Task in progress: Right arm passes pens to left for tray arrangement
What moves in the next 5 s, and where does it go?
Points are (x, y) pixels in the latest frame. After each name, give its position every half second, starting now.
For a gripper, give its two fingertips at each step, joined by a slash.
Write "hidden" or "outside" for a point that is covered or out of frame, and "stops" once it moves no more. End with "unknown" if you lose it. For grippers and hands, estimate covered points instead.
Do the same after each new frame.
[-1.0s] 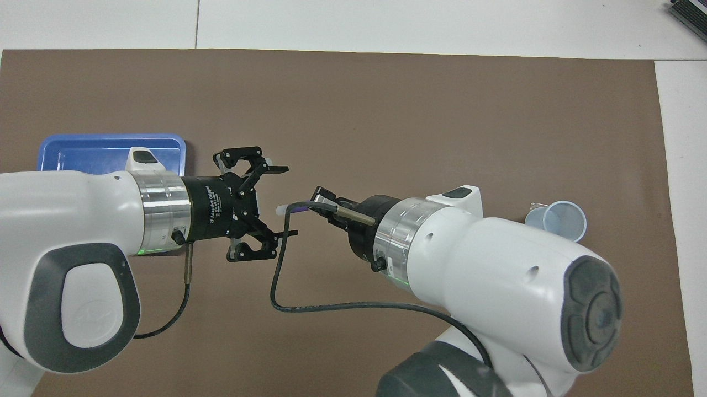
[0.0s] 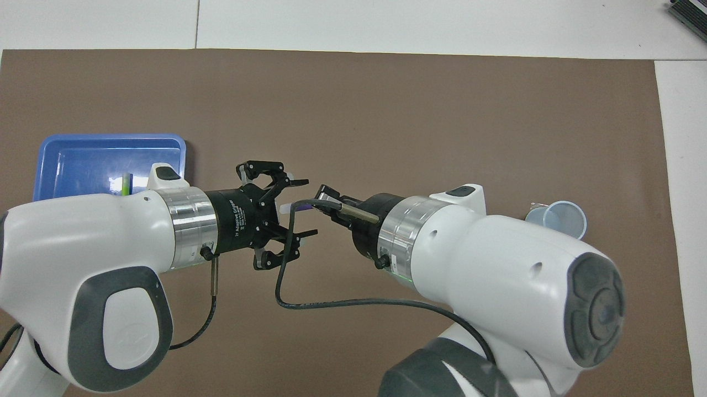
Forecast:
purple pen: (312, 207) (312, 210) (312, 210) (312, 211) (310, 220) (296, 239) (235, 262) (133, 254) (62, 249) (45, 229) (59, 212)
robot's left gripper: (303, 182)/(312, 228) (312, 199)/(315, 210) (313, 199)/(315, 210) (313, 200)/(315, 211) (315, 205)/(317, 216) (304, 231)/(302, 241) (242, 253)/(235, 260) (142, 253)/(132, 257) (71, 251)/(60, 253) (54, 232)/(44, 232) (67, 212)/(58, 212)
robot's right gripper: (328, 206)/(319, 201) (329, 208)/(319, 203) (329, 208)/(320, 204) (329, 209)/(320, 204) (354, 209)/(320, 190) (441, 205)/(394, 193) (525, 213)/(474, 219) (548, 188)/(498, 196) (542, 187)/(491, 198) (552, 207)/(500, 217) (557, 194)/(506, 202)

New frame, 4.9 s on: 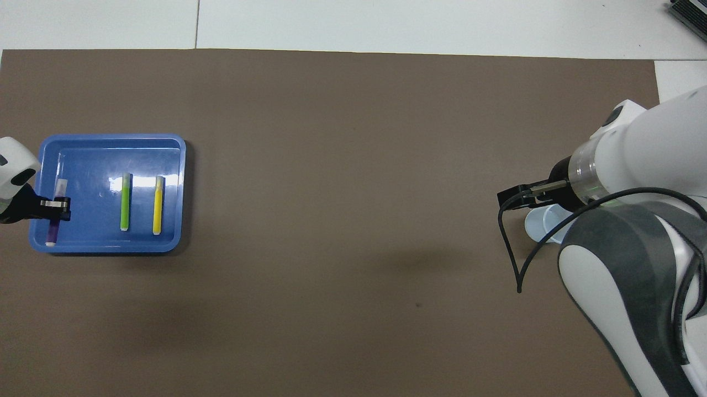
purple pen: (56, 213) (76, 204) (88, 198) (91, 197) (81, 197) stops
robot's left gripper: (64, 214)/(55, 214) (82, 204)/(74, 205) (94, 199)/(86, 199) (97, 198)/(85, 198) (113, 198)/(73, 197) (111, 196)/(70, 196) (76, 179)/(29, 180) (49, 175)/outside (40, 176)/outside (21, 191)/outside outside
robot's right gripper: (558, 195)/(506, 203) (567, 194)/(515, 200) (575, 193)/(523, 198) (574, 193)/(523, 199) (575, 194)/(523, 199) (587, 188)/(534, 192) (610, 182)/(557, 183) stops

